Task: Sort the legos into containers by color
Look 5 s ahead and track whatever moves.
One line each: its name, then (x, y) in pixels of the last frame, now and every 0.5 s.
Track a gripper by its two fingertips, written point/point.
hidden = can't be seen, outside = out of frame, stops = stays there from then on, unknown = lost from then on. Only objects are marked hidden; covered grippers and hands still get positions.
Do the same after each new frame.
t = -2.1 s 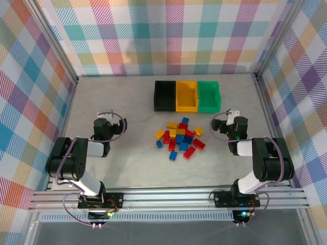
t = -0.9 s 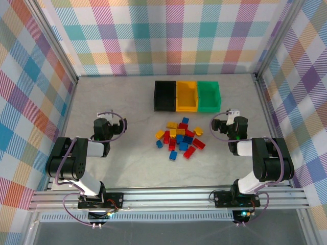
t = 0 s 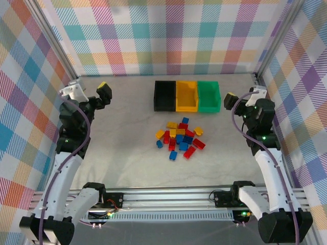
long red lego brick: (199, 144) (199, 144) (199, 144) (199, 144) (199, 144) (200, 144) (201, 142) (204, 123) (208, 95) (210, 93) (211, 96)
robot's left gripper: (85, 88)/(105, 84) (121, 108)/(139, 105) (135, 116)/(153, 115) (134, 115)/(152, 115) (133, 116)/(152, 115) (133, 116)/(151, 115) (133, 116)/(151, 115) (134, 112)/(153, 113) (137, 116)/(155, 118) (139, 118)/(156, 120) (138, 123)/(156, 124)
robot's right gripper: (230, 94)/(249, 98) (205, 120)/(222, 122) (200, 146)/(211, 147) (196, 145)/(207, 144) (194, 145)/(205, 144) (196, 144)/(204, 143) (198, 144)/(203, 143) (198, 122)/(202, 122) (207, 92)/(211, 92) (206, 90)/(213, 90) (206, 94)/(216, 95)

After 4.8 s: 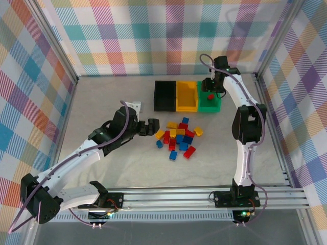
robot's left gripper: (139, 121)/(157, 122) (141, 132)/(158, 132) (152, 134)/(165, 137) (150, 132)/(161, 135) (154, 132)/(164, 135) (154, 133)/(163, 136) (156, 133)/(161, 135) (157, 118)/(162, 119) (167, 98)/(172, 98) (181, 92)/(186, 92) (188, 93)/(192, 94)
robot's right gripper: (205, 89)/(214, 90) (199, 103)/(211, 103) (201, 119)/(209, 120) (202, 120)/(211, 121) (203, 120)/(213, 121) (204, 121)/(214, 121) (205, 121)/(214, 121) (205, 125)/(214, 125) stops

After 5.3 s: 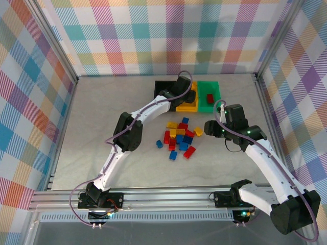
robot's left gripper: (186, 94)/(193, 95) (180, 96)/(189, 98) (160, 103)/(170, 105) (150, 110)/(161, 112) (149, 111)/(159, 112) (148, 111)/(158, 112) (148, 111)/(158, 111) (147, 111)/(157, 111) (147, 108)/(158, 109) (143, 108)/(154, 109) (142, 110)/(153, 111)
robot's right gripper: (207, 127)/(216, 128) (205, 129)/(215, 129) (194, 145)/(206, 146) (187, 152)/(202, 153) (183, 151)/(197, 153) (188, 153)/(198, 154) (189, 153)/(197, 154) (191, 154)/(197, 154) (197, 140)/(202, 140) (203, 109)/(208, 109) (204, 95)/(209, 96)

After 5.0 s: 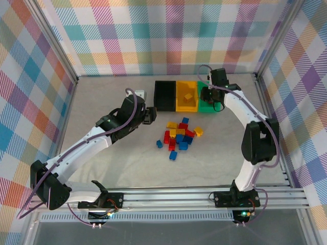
robot's left gripper: (142, 110)/(153, 111) (143, 111)/(153, 112) (140, 120)/(151, 120) (143, 144)/(156, 145) (152, 145)/(165, 145) (155, 145)/(164, 146) (157, 145)/(163, 146) (156, 145)/(161, 146) (157, 144)/(161, 145) (158, 119)/(162, 119) (160, 99)/(163, 99)
robot's right gripper: (204, 96)/(209, 96) (206, 91)/(212, 92) (204, 95)/(213, 96) (201, 107)/(210, 108) (202, 118)/(211, 120) (203, 119)/(213, 121) (204, 120)/(214, 122) (204, 120)/(214, 122) (205, 120)/(215, 122) (206, 122)/(215, 124) (206, 128)/(216, 129)

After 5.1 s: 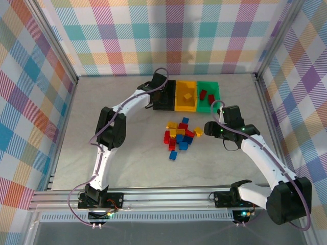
small yellow lego brick: (198, 131) (198, 131) (198, 131) (198, 131) (199, 132) (199, 132) hidden hidden (183, 91) stops
robot's left gripper: (160, 98)/(163, 99) (160, 94)/(167, 94) (150, 102)/(159, 102) (140, 116)/(149, 116) (136, 115)/(146, 116) (135, 115)/(145, 115) (133, 117)/(143, 117) (134, 119)/(144, 119) (136, 120)/(145, 120) (136, 120)/(146, 121) (148, 128)/(157, 129)
robot's right gripper: (207, 129)/(216, 130) (205, 130)/(215, 132) (202, 132)/(212, 134) (197, 131)/(208, 131) (196, 133)/(206, 132) (196, 131)/(203, 130) (196, 123)/(201, 122) (189, 96)/(194, 95) (183, 89)/(189, 88) (185, 93)/(193, 92) (191, 110)/(200, 109)

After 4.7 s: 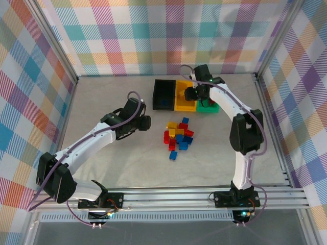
square blue lego brick: (173, 156) (173, 156) hidden hidden hidden hidden hidden hidden hidden (168, 96) (168, 95)
robot's left gripper: (138, 121)/(147, 122) (158, 140)/(167, 142) (166, 154)/(177, 158) (171, 154)/(181, 157) (171, 155)/(177, 157) (172, 150)/(177, 152) (169, 124)/(174, 125) (165, 97)/(170, 97) (164, 92)/(169, 92) (160, 93)/(169, 93) (146, 104)/(157, 103)
robot's right gripper: (187, 97)/(196, 96) (194, 117)/(203, 116) (197, 118)/(206, 118) (201, 118)/(210, 118) (203, 118)/(213, 118) (204, 118)/(214, 118) (206, 120)/(216, 120) (204, 125)/(214, 126) (197, 134)/(207, 133) (194, 133)/(203, 132) (190, 128)/(198, 126)

